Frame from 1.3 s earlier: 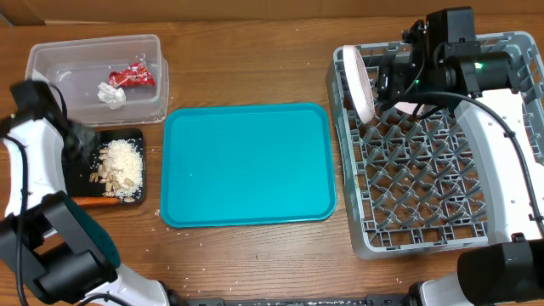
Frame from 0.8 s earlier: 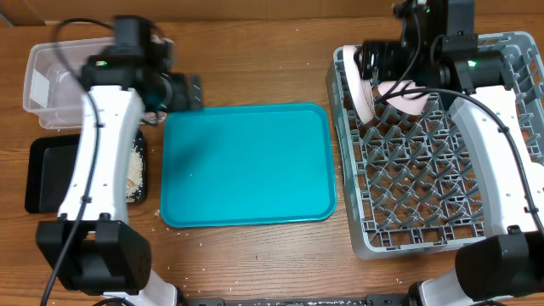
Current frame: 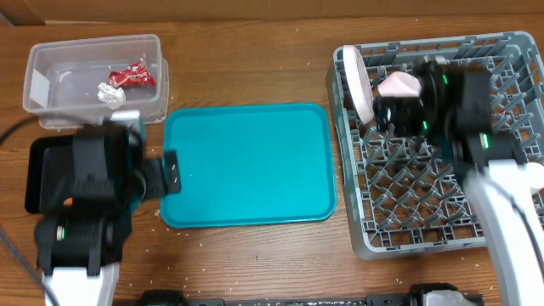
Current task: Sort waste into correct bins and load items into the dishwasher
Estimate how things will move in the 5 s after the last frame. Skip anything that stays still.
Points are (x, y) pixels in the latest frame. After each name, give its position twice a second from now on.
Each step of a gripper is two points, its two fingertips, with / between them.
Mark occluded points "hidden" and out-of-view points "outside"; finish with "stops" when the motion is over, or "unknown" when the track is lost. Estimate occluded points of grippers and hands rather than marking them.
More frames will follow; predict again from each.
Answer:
robot's left gripper: (116, 167)/(169, 160) (105, 176)/(159, 164) (109, 174)/(162, 163) (116, 171)/(167, 162) (125, 171)/(174, 163) (133, 174)/(179, 168) (136, 175)/(182, 171) (136, 175)/(182, 171) (136, 175)/(182, 171) (136, 153)/(183, 145) (134, 139)/(182, 134)
robot's right gripper: (376, 106)/(418, 107) (389, 126)/(435, 127) (388, 134)/(434, 136) (394, 143)/(441, 143) (394, 170)/(440, 167) stops

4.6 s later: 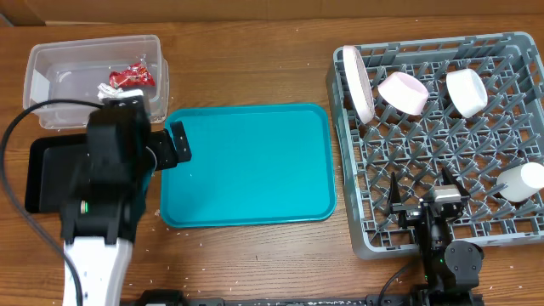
robot's left gripper: (131, 136)/(179, 126) (135, 147)/(183, 143) (136, 168)/(185, 167) (141, 181)/(188, 179) stops

